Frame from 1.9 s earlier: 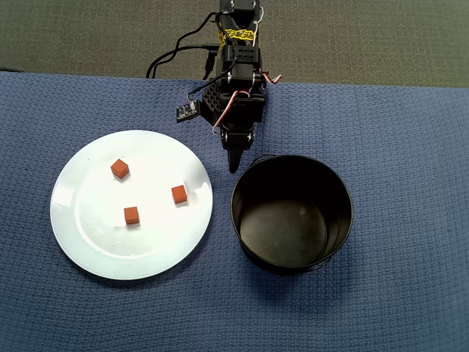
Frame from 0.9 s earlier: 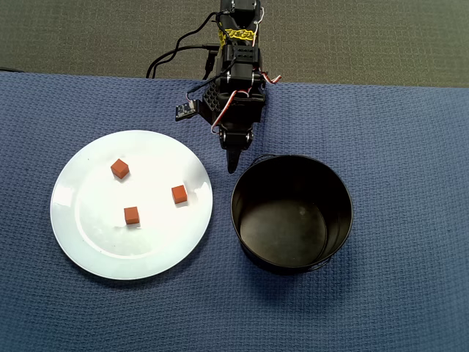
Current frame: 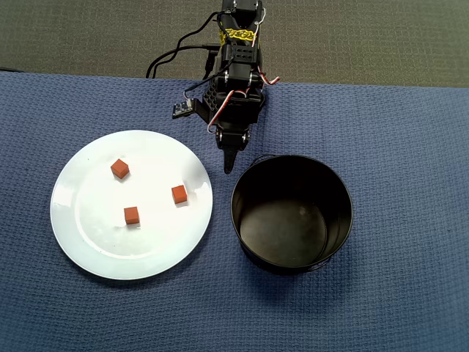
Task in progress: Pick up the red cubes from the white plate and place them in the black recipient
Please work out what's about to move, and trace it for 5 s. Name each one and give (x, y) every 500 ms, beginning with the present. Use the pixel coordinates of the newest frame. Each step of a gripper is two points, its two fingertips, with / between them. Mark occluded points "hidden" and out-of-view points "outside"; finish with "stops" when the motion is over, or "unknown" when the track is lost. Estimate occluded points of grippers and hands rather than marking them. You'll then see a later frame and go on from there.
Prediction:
red cube: (180, 194) (180, 194) (180, 194) (180, 194) (180, 193) (182, 186) (199, 185) (273, 206) (317, 217) stops
gripper: (228, 167)/(228, 167) (207, 158)/(207, 164) (184, 167)/(192, 182) (170, 181)/(178, 196) (169, 187)/(174, 198) (175, 190)/(176, 192) (187, 178)/(188, 180) (275, 195)/(285, 207) (177, 197)/(182, 216) (137, 202)/(136, 220) (135, 204)/(138, 222)

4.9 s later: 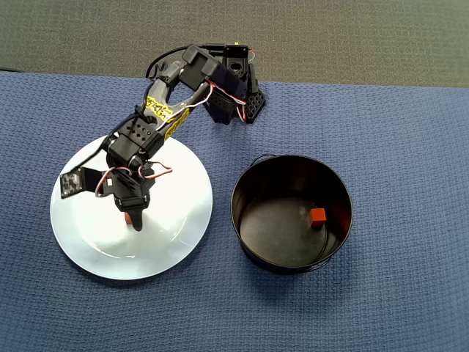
red cube: (131, 216) (131, 213) (138, 205) (191, 182) (285, 193) (303, 218) stops
red cube: hidden hidden hidden (119, 169) (119, 169) (119, 169) (119, 169) (119, 169) (119, 169) (118, 170) (169, 171)
gripper: (135, 205)/(138, 223) (128, 209)/(131, 225) (126, 206)/(126, 209) (184, 175)/(184, 177) (268, 179)/(283, 194) (165, 166)/(173, 182) (124, 162)/(137, 173) (111, 159)/(124, 170) (107, 165)/(116, 172) (114, 172)/(115, 174) (159, 173)/(160, 175)

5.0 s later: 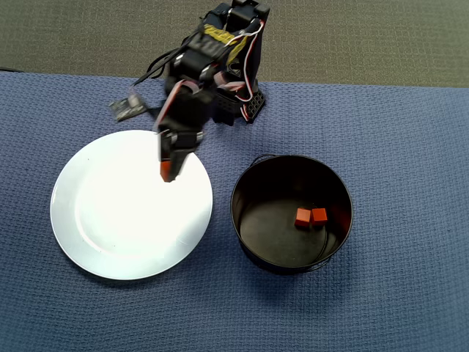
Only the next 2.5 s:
red cube: (169, 171) (236, 202) (303, 234) stops
gripper: (159, 173)/(160, 175) (243, 191)/(244, 192) (261, 188)/(267, 198) (230, 155)/(230, 157) (206, 162)/(206, 162) (228, 165)/(228, 165)

